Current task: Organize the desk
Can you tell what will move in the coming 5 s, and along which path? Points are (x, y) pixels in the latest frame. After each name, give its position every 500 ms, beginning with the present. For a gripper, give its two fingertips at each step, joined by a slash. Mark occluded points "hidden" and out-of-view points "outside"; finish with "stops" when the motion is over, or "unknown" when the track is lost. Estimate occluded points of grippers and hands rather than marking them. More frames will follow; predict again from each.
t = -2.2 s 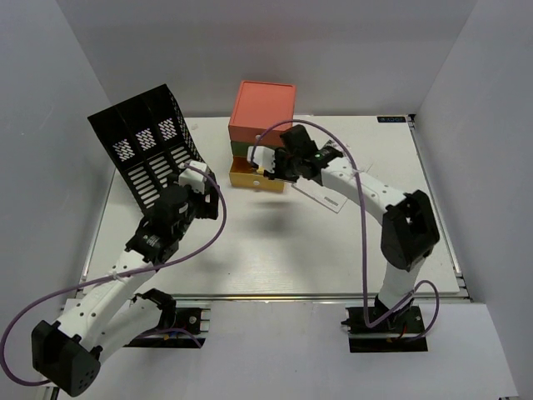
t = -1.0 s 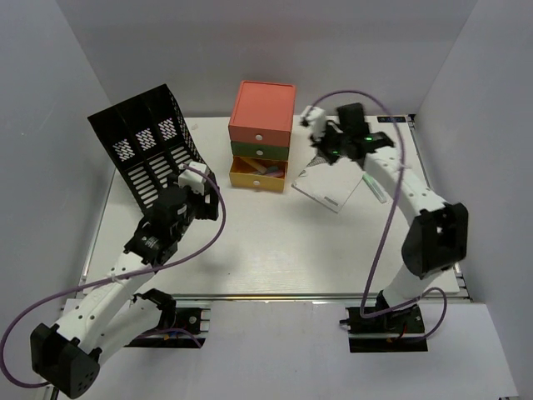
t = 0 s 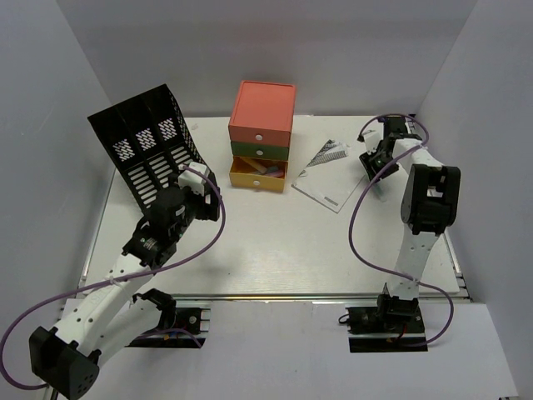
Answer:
yellow drawer: (258, 173) (258, 173) (258, 173) (258, 173) (258, 173) (258, 173) (258, 172) (259, 170) (259, 169) (260, 166) (261, 162)
green highlighter: (375, 188) (376, 187) (317, 185) (280, 182) (259, 173) hidden hidden hidden hidden hidden hidden
robot's right gripper: (372, 183)/(381, 178) (374, 185)/(378, 182) (326, 184)/(328, 179) (264, 169)/(266, 163) (256, 167)/(259, 156) (253, 177)/(253, 177) (260, 175)/(260, 175) (261, 171)/(261, 171) (262, 188)/(262, 188) (273, 169)/(273, 169) (274, 173)/(274, 173)

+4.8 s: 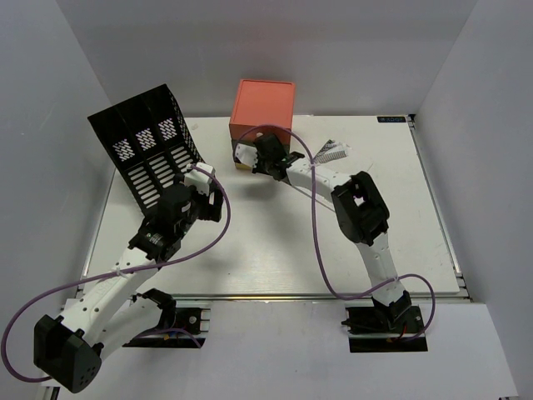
white booklet: (332, 176) (332, 176) (332, 176) (332, 176) (332, 176) (332, 176) (332, 176) (331, 178) (331, 198) (332, 222) (332, 235)
robot's left gripper: (197, 189)/(222, 198) (197, 189)/(222, 198) (197, 188)/(222, 197) (200, 189)/(225, 198) (201, 189)/(225, 199) (202, 190)/(226, 200) (203, 191)/(227, 201) (204, 191)/(227, 202) (213, 194)/(234, 206) (240, 213)/(255, 225) (262, 230)/(276, 242)
robot's right gripper: (274, 162)/(274, 162) (275, 190)/(277, 182) (308, 193)/(320, 184) (329, 161)/(343, 161) (334, 144)/(349, 145) (336, 147)/(352, 149) (336, 147)/(346, 149) (344, 150)/(344, 150) (349, 163)/(349, 163) (344, 189)/(344, 189) (337, 194)/(337, 194)

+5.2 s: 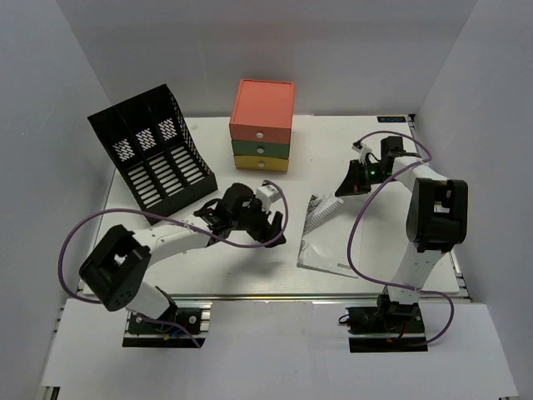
white booklet: (332, 236) (331, 235) (331, 236) (330, 237) (322, 239) (313, 229) (312, 226) (315, 224) (317, 222) (322, 212) (328, 207)
robot's left gripper: (272, 228)/(286, 240) (300, 224)/(313, 239) (314, 228)/(316, 230) (315, 229)/(316, 230) (308, 227)/(309, 228) (305, 214)/(306, 215) (308, 212)/(309, 212) (312, 211)/(313, 212) (318, 212)/(319, 212) (311, 208)/(320, 216) (293, 202)/(311, 220)
robot's right gripper: (336, 194)/(336, 194) (331, 192)/(331, 192) (331, 193)/(331, 193) (329, 192)/(336, 194) (346, 184)/(363, 177) (346, 203)/(360, 199) (339, 211)/(347, 209) (336, 211)/(342, 208) (337, 203)/(338, 203) (340, 196)/(340, 196) (347, 193)/(347, 193)

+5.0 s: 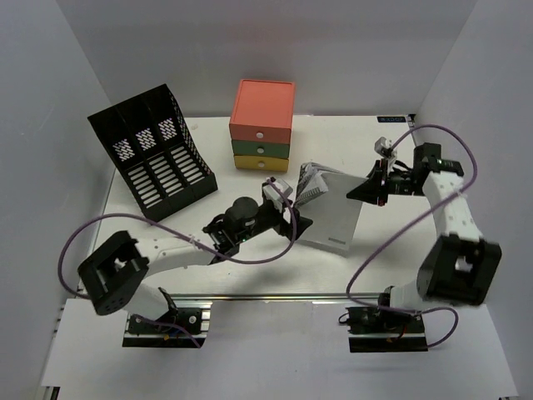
white booklet: (328, 208) (328, 203) (323, 211) (316, 215) (305, 211) (256, 162) (180, 120) (179, 109) (184, 112) (179, 114) (178, 124)
robot's left gripper: (294, 202)/(312, 220) (281, 198)/(299, 219) (283, 196)/(298, 217) (302, 212)/(303, 220) (295, 214)/(295, 215) (248, 169)/(249, 170) (176, 135)/(177, 134) (179, 126)/(180, 125) (183, 119)/(184, 119) (177, 115)/(178, 115) (180, 131)/(181, 130)
robot's right gripper: (346, 194)/(346, 193) (348, 193)/(348, 193) (344, 205)/(344, 205) (340, 208)/(340, 207) (338, 218)/(341, 192) (347, 198)/(352, 193) (351, 195)/(351, 195) stops

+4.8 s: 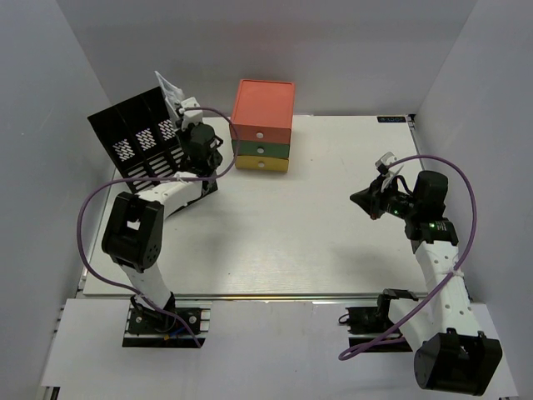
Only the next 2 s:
white booklet: (177, 119) (179, 135) (185, 141) stops
robot's left gripper: (179, 126)/(180, 126) (173, 136)/(192, 127) (169, 134)/(197, 125) (226, 168)/(246, 183) (225, 193)/(243, 209)
robot's right gripper: (351, 196)/(351, 196) (351, 196)/(351, 196) (348, 200)/(351, 197) (352, 195)/(373, 186) (368, 187)/(391, 184)

